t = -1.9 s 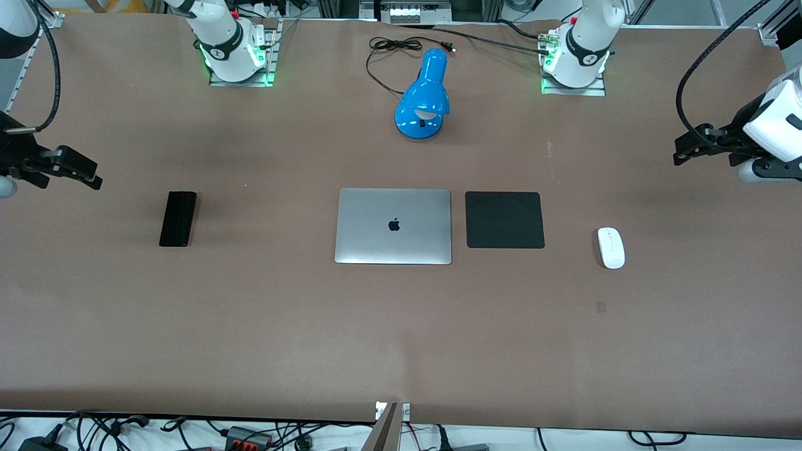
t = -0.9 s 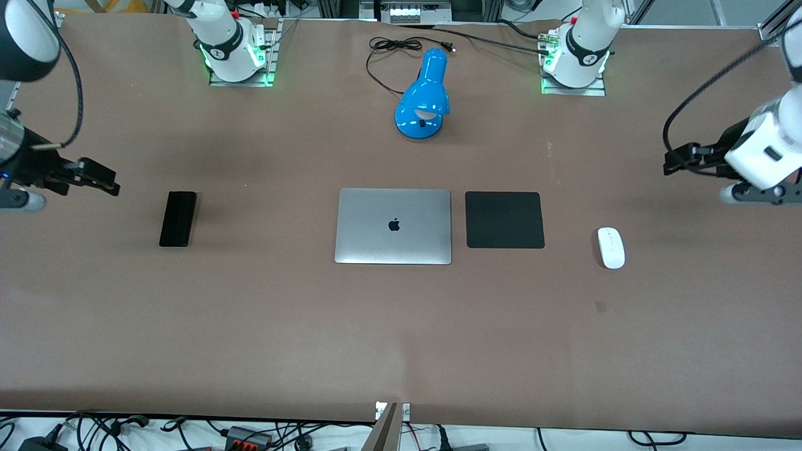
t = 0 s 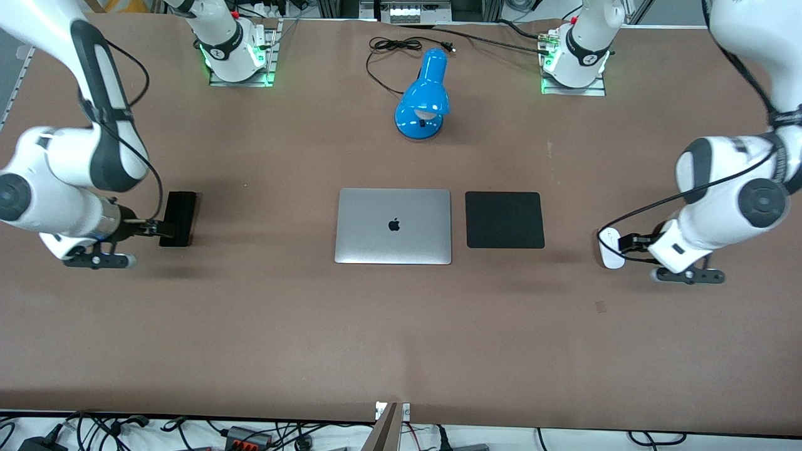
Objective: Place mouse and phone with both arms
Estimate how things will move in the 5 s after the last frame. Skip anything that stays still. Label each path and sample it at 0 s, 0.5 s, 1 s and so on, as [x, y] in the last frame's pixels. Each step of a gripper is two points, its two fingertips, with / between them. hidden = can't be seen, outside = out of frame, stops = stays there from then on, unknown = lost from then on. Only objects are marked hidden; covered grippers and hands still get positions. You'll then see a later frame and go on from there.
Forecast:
black smartphone: [178, 219] [178, 219] [178, 219] [177, 219] [176, 219] [173, 220] [183, 226] [236, 232] [281, 229] [299, 228] [308, 228]
white computer mouse: [610, 247] [610, 247] [610, 247] [585, 242] [561, 237] [534, 230] [516, 225] stops
robot's left gripper: [624, 250]/[662, 251] [602, 254]/[636, 256] [598, 252]/[628, 253] [601, 255]/[623, 256] [591, 255]/[614, 258] [511, 234]/[532, 235] [506, 230]/[526, 231] [500, 231]/[532, 233] [522, 237]/[556, 237] [545, 223]/[584, 222] [621, 189]/[671, 191]
robot's right gripper: [135, 232]/[171, 234] [158, 229]/[190, 231] [161, 219]/[192, 222] [161, 217]/[192, 220] [161, 217]/[190, 219] [162, 218]/[188, 219] [160, 228]/[188, 227] [225, 233]/[251, 232] [269, 229]/[295, 229] [287, 229]/[314, 228] [296, 229]/[322, 228]

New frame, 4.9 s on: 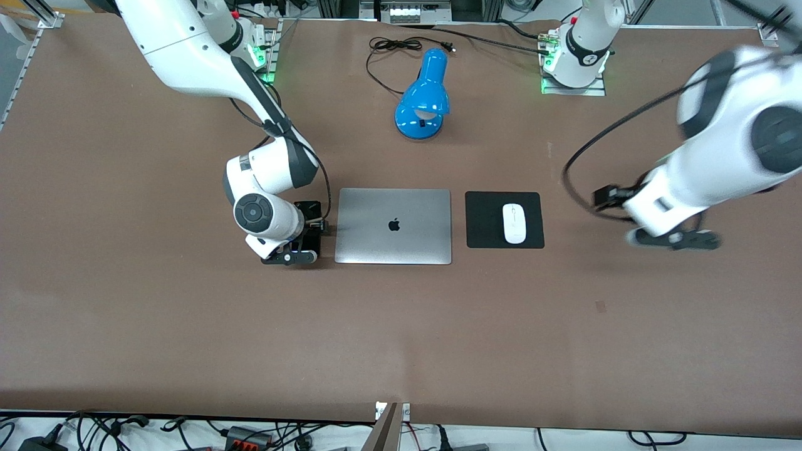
robot's left gripper: [603, 204]/[650, 206] [638, 183]/[689, 184] [680, 181]/[728, 177] [657, 162]/[705, 161] stops
robot's right gripper: [293, 230]/[319, 229] [301, 226]/[327, 226] [299, 224]/[327, 226] [284, 227]/[319, 231] [214, 238]/[257, 243] [97, 233]/[144, 237] [26, 214]/[77, 215] [45, 180]/[95, 181] [53, 168]/[102, 168] stops

